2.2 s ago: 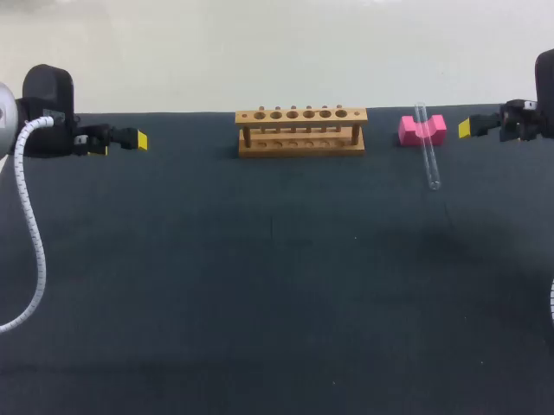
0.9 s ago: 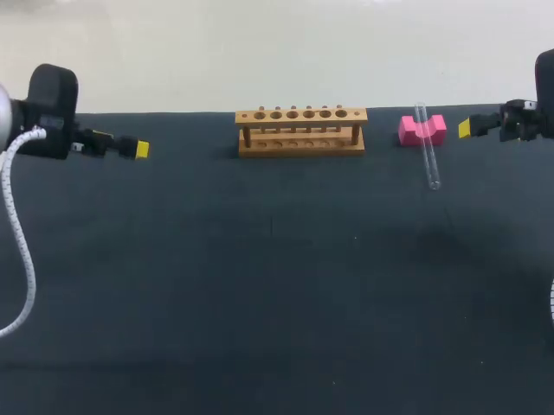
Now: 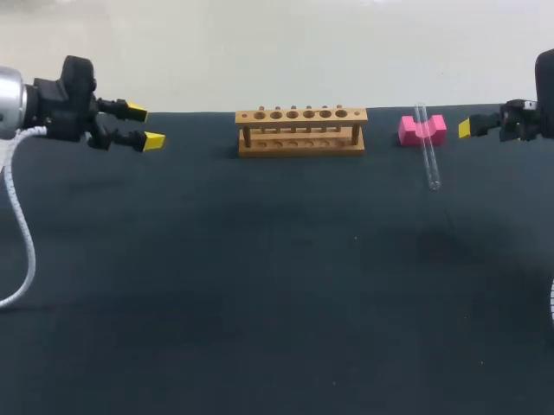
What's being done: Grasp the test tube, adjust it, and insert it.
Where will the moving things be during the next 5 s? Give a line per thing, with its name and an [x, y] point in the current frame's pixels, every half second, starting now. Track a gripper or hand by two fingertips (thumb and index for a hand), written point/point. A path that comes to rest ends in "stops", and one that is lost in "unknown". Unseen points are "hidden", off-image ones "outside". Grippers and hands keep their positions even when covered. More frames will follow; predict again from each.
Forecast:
robot's left gripper: [146, 117]/[161, 142] [171, 106]/[182, 134] [187, 111]/[193, 137] stops
robot's right gripper: [462, 134]/[501, 137] [462, 134]/[501, 137] [462, 134]/[501, 137] [462, 134]/[501, 137] [462, 125]/[501, 130] [447, 133]/[487, 136] [443, 132]/[479, 136] [437, 135]/[475, 139] [425, 137]/[465, 143] [421, 137]/[461, 140] [416, 140]/[459, 138]

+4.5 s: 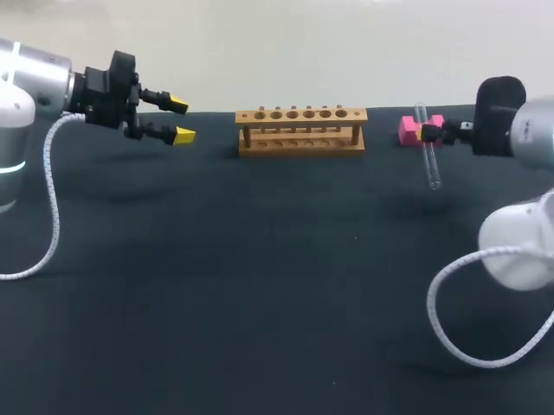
robot's right gripper: [421, 137]/[461, 140] [416, 140]/[459, 138] [408, 143]/[454, 141] [405, 139]/[452, 139] [405, 144]/[452, 145] [402, 145]/[448, 146] [404, 148]/[449, 148] [405, 152]/[449, 151] [419, 156]/[438, 155] [425, 155]/[435, 155] [424, 154]/[434, 155]

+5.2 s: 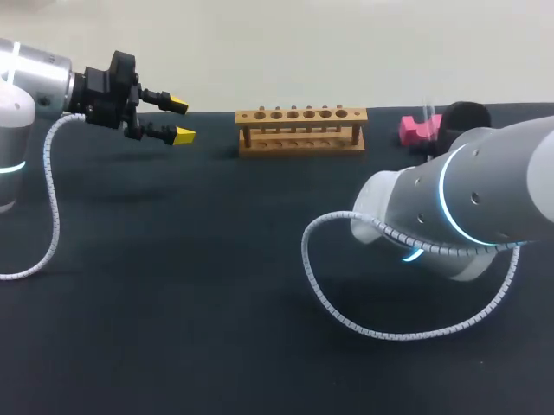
clear glass test tube: [433, 140] [410, 132] [396, 127] hidden hidden hidden hidden [320, 130] stops
robot's right gripper: [425, 149]/[435, 150] [404, 135]/[415, 137] [374, 129]/[385, 131] [347, 128]/[358, 130] [330, 131]/[341, 133] [316, 136]/[327, 138] [312, 143]/[323, 145] [311, 144]/[322, 146] [309, 147]/[320, 149] stops

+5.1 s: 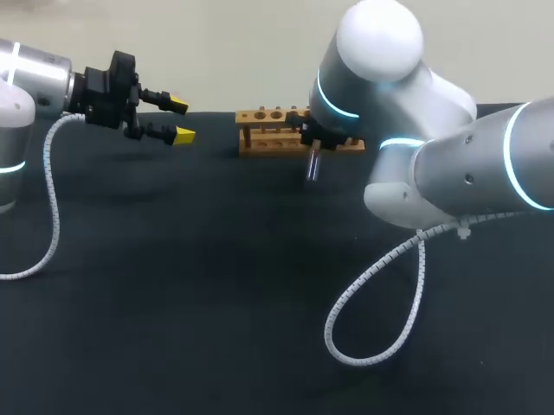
clear glass test tube: [320, 126] [326, 120] [340, 117] [354, 115] [363, 114] [363, 115] [362, 122] [361, 124] [362, 119] [360, 123] hidden
human hand: outside outside outside outside outside [434, 97]/[391, 61] [428, 103]/[367, 68] [424, 105]/[360, 76] outside outside outside
robot's right gripper: [311, 147]/[321, 149] [317, 138]/[328, 140] [333, 132]/[345, 134] [347, 130]/[358, 132] [352, 131]/[364, 133] [352, 131]/[364, 133] [352, 131]/[364, 133] [352, 131]/[364, 133] [352, 131]/[364, 133] [346, 137]/[358, 137] [327, 139]/[338, 137]

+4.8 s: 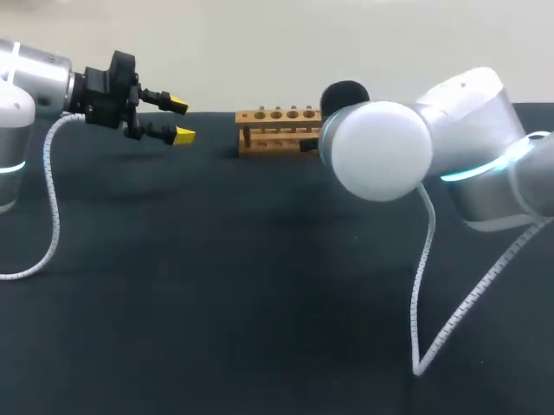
clear glass test tube: hidden [332, 128] [330, 127] [327, 128] [324, 131] [322, 135] [321, 134] [325, 123] [334, 115] [344, 112] [351, 115]
robot's right gripper: [333, 139]/[345, 138] [322, 140]/[333, 139] [322, 140]/[332, 139] [320, 144]/[331, 144] [318, 149]/[329, 149] [316, 153]/[327, 153] [316, 152]/[326, 153] [315, 143]/[326, 144] [325, 129]/[336, 130] [336, 130]/[348, 131] [343, 134]/[355, 136]

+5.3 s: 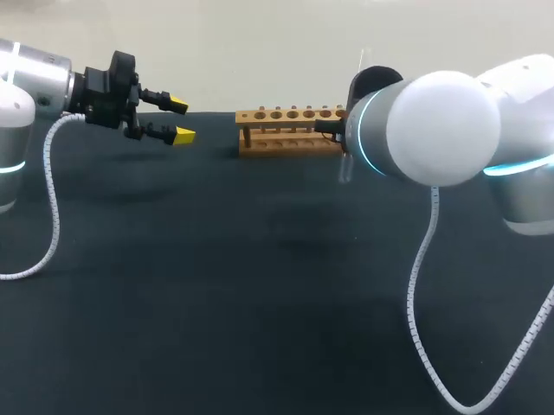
clear glass test tube: [355, 116] [355, 110] [354, 104] [353, 95] [347, 75] [343, 67] [340, 65] [336, 64] [337, 65] [339, 67] [341, 68]
robot's right gripper: [344, 135]/[356, 136] [344, 135]/[356, 136] [343, 118]/[356, 119] [343, 97]/[355, 98] [334, 79]/[346, 79] [327, 72]/[339, 72] [323, 71]/[334, 72] [324, 73]/[335, 74] [326, 73]/[337, 74] stops

